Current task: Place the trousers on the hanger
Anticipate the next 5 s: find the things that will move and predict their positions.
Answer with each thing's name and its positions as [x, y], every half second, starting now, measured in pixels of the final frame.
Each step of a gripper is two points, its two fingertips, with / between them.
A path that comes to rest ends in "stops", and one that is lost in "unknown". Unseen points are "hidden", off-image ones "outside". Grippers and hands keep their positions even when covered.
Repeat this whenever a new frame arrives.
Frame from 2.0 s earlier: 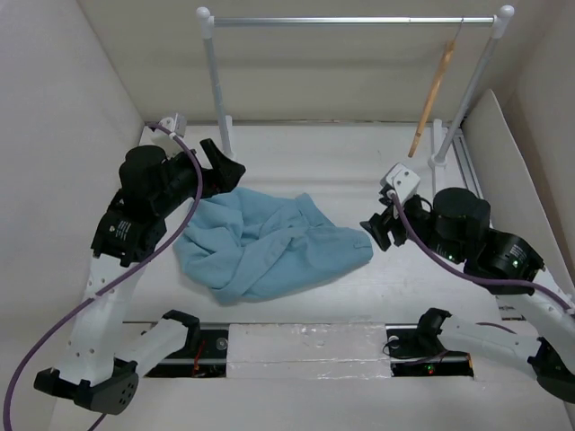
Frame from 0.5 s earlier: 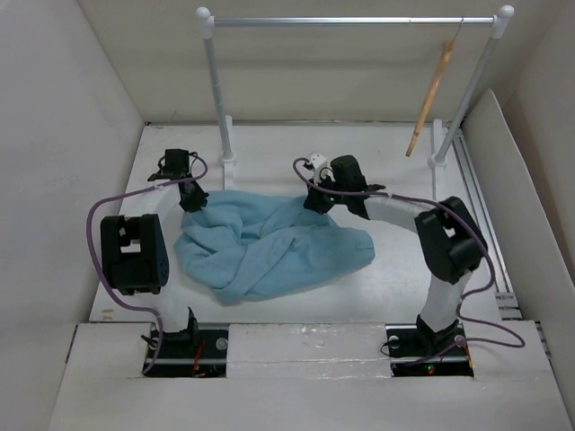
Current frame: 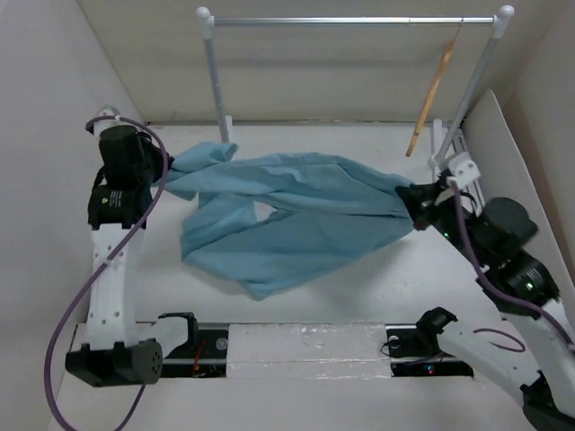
light blue trousers: [281, 216] [292, 233] [301, 232] [311, 224] [314, 225] [314, 225] [313, 226] [304, 230] [299, 232] [299, 227] [301, 218]
robot's left gripper: [163, 154]/[165, 153] [147, 167]/[149, 165] [162, 157]/[165, 154] [170, 188]/[193, 172] [181, 235]/[197, 217] [190, 217]/[196, 210] [176, 199]/[177, 198] [139, 241]/[140, 240] [172, 222]/[184, 208] [221, 251]/[242, 238] [233, 265]/[255, 256]
robot's right gripper: [396, 183]/[396, 183] [420, 208]/[420, 208] [420, 201]/[420, 201] [427, 164]/[427, 164] [395, 205]/[395, 205] [358, 256]/[366, 250] [346, 268]/[359, 256] [350, 260]/[366, 247] [361, 257]/[367, 251] [372, 252]/[397, 243] [379, 261]/[388, 259]

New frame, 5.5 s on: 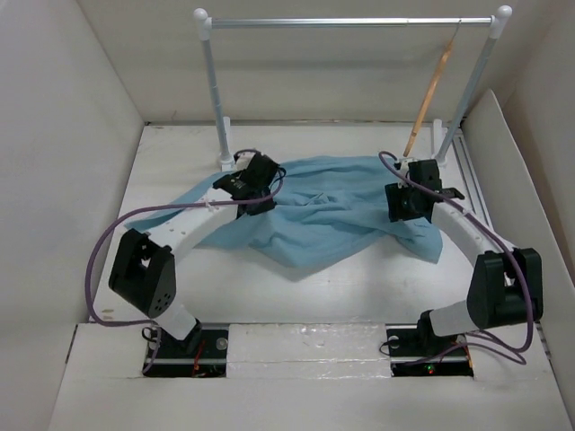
light blue trousers: [303, 209] [301, 213] [301, 213] [292, 209] [291, 219] [288, 220] [295, 221] [310, 229] [319, 235] stops
robot's left gripper: [262, 209]/[267, 207] [196, 261]/[213, 241] [209, 246]/[210, 244] [195, 173]/[196, 172] [196, 227]/[202, 223] [171, 202]/[183, 190] [195, 179]/[209, 166] [200, 189]/[214, 177] [177, 210]/[189, 196] [137, 236]/[141, 219] [149, 225]/[153, 212]
robot's right gripper: [391, 217]/[405, 214] [356, 244]/[375, 232] [348, 255]/[366, 241] [350, 255]/[368, 241] [357, 247]/[380, 232] [392, 242]/[419, 241] [393, 267]/[413, 272] [450, 250]/[450, 250] [417, 223]/[417, 223] [347, 272]/[356, 262] [339, 276]/[353, 260]

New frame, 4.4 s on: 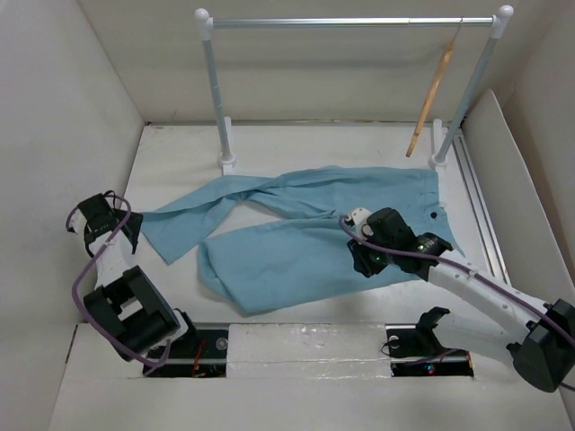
light blue trousers: [316, 235] [316, 235] [314, 233] [313, 244] [314, 247] [316, 251] [320, 256] [320, 252] [313, 244] [309, 248] [310, 249]
robot's left gripper: [136, 239]/[140, 222] [147, 227]/[151, 212] [148, 192]/[148, 190] [147, 168]/[157, 152] [147, 216]/[153, 202] [151, 196]/[151, 194] [134, 166]/[135, 164] [124, 136]/[125, 134] [118, 138]/[119, 137] [114, 210]/[115, 204] [192, 164]/[203, 151]
robot's right gripper: [355, 267]/[361, 262] [340, 276]/[352, 260] [335, 285]/[352, 268] [326, 297]/[326, 297] [334, 317]/[344, 296] [337, 291]/[349, 274] [349, 254]/[364, 241] [357, 238]/[373, 225] [365, 227]/[384, 215] [382, 216]/[404, 209] [412, 219]/[437, 226]

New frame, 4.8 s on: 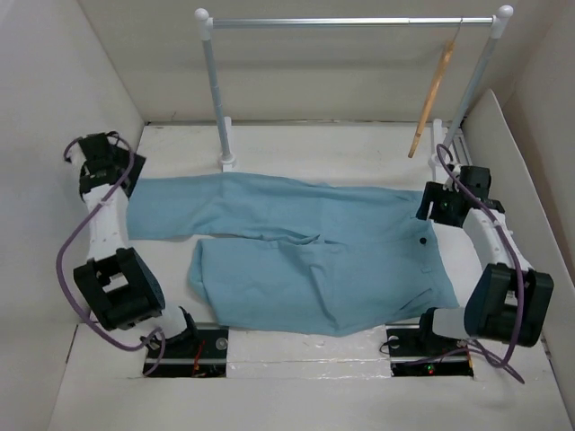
light blue trousers: [307, 251] [314, 247] [322, 243] [328, 240] [328, 240] [328, 240] [329, 237] [334, 231] stops
wooden hanger: [433, 92] [433, 92] [433, 92] [429, 88] [430, 76] [437, 85] [439, 93] [441, 93] [434, 92] [434, 91] [433, 87]
robot's left gripper: [135, 180]/[143, 163] [231, 203]/[244, 194] [225, 198]/[239, 189] [211, 208]/[222, 202] [182, 182]/[187, 176] [156, 152]/[162, 145] [160, 154]/[168, 146] [177, 163]/[187, 155] [210, 225]/[217, 222] [267, 246]/[274, 247] [268, 267]/[281, 270]
robot's right gripper: [416, 215]/[437, 219] [418, 221]/[421, 222] [452, 194]/[452, 194] [402, 189]/[408, 189] [273, 281]/[277, 268] [216, 298]/[220, 278] [217, 275]/[217, 275] [243, 208]/[244, 207] [260, 195]/[267, 189] [316, 209]/[325, 201] [355, 222]/[368, 213]

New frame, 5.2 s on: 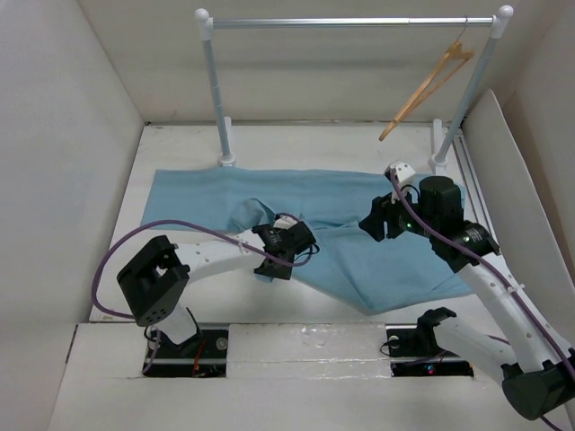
light blue trousers: [337, 229] [337, 229] [335, 229] [318, 233] [311, 233] [309, 231] [307, 227] [306, 227] [304, 227] [302, 224] [306, 228]
robot's left gripper: [266, 272]/[279, 275] [267, 275]/[269, 276] [242, 230]/[244, 229] [143, 228]/[144, 227] [120, 233]/[122, 232] [138, 218]/[140, 217] [137, 217]/[138, 216] [147, 213]/[149, 212] [148, 214]/[150, 213] [119, 213]/[121, 212] [174, 221]/[176, 220]
robot's right gripper: [359, 223]/[372, 214] [370, 228]/[387, 219] [399, 252]/[427, 252] [434, 264]/[450, 273] [446, 272]/[458, 284] [431, 269]/[440, 278] [413, 230]/[424, 234] [437, 260]/[450, 274] [435, 279]/[444, 293] [463, 260]/[463, 260] [466, 249]/[466, 249]

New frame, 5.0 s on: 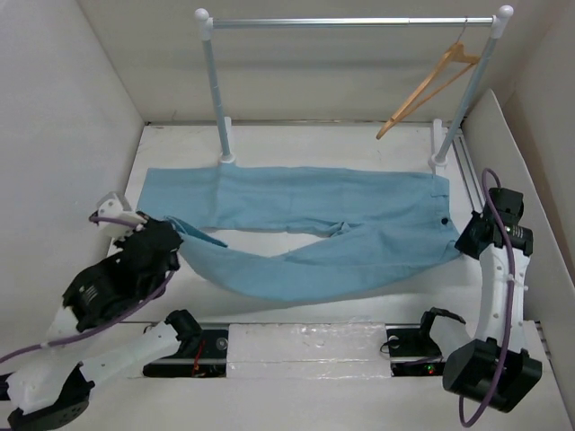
light blue trousers: [305, 227] [304, 222] [301, 216] [297, 209] [300, 205] stops
robot's left gripper: [168, 223]/[170, 221] [170, 193]/[171, 191] [102, 212]/[104, 209] [103, 188]/[104, 186] [124, 157]/[126, 154] [124, 176]/[130, 166] [138, 188]/[140, 185] [144, 180]/[145, 178] [142, 193]/[144, 190] stops
robot's right gripper: [466, 250]/[466, 250] [446, 233]/[446, 233] [443, 230]/[443, 230] [444, 206]/[444, 206] [427, 175]/[427, 175] [421, 181]/[426, 182] [367, 238]/[370, 237] [357, 238]/[360, 237] [355, 238]/[359, 237] [353, 240]/[357, 238] [348, 244]/[352, 242]

